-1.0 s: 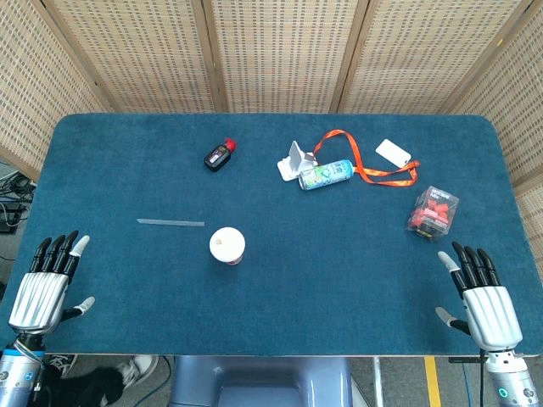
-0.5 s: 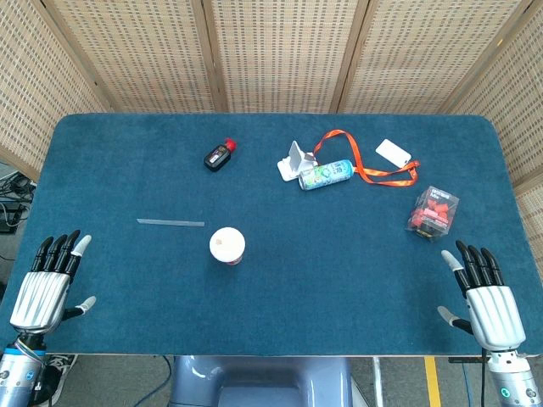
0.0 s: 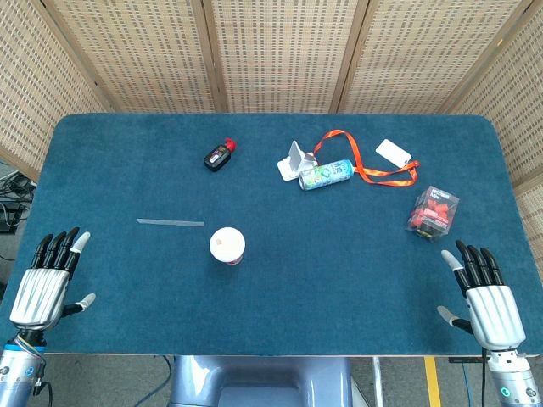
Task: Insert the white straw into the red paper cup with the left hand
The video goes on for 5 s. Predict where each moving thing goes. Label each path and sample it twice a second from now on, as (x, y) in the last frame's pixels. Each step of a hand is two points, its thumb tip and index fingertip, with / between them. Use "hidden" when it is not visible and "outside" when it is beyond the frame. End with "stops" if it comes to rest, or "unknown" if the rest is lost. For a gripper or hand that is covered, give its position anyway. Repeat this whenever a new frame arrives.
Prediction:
white straw: (171, 222) (171, 222) (171, 222) (171, 222) (171, 222) (171, 222) (171, 222) (171, 221) (174, 217) (179, 206) (197, 205)
left hand: (93, 295)/(88, 233) (106, 265)/(109, 221) (132, 236)/(137, 209) (156, 225)/(161, 209) (172, 224)/(175, 213) (174, 226)/(177, 216) (179, 226)/(181, 218) (179, 226)/(181, 220) (183, 222)/(184, 218) (191, 211)/(192, 206) (211, 206)/(211, 201)
right hand: (439, 307)/(443, 251) (441, 304)/(447, 248) (444, 303)/(450, 248) (448, 300)/(455, 245) (450, 297)/(458, 243) (450, 297)/(459, 242) stops

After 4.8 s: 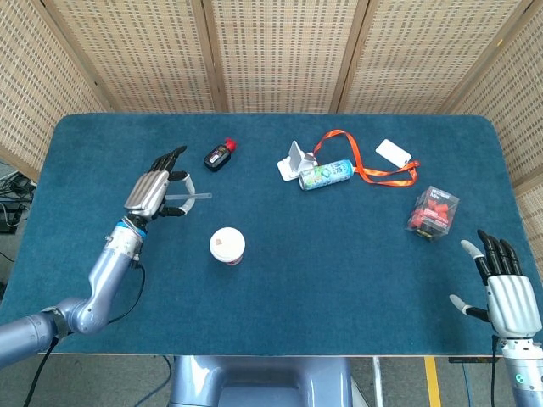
white straw: (177, 197) (227, 216) (233, 231) (222, 236) (221, 236) (222, 237) (224, 240) (223, 242) (218, 243) (214, 243) (213, 246)
left hand: (193, 200)/(193, 195) (239, 215)/(239, 209) (244, 226)/(243, 222) (227, 232)/(227, 227) (226, 232)/(226, 227) (228, 233)/(227, 228) (230, 235)/(229, 230) (228, 239)/(228, 234) (224, 243)/(227, 233) (221, 249)/(227, 220) (218, 252)/(214, 190)
right hand: (451, 296)/(462, 241) (451, 296)/(462, 241) (452, 295)/(464, 241) (449, 297)/(460, 242) (449, 297)/(459, 242) (448, 297)/(458, 242) (447, 297)/(457, 242) (446, 297)/(456, 243) (445, 298)/(454, 243) stops

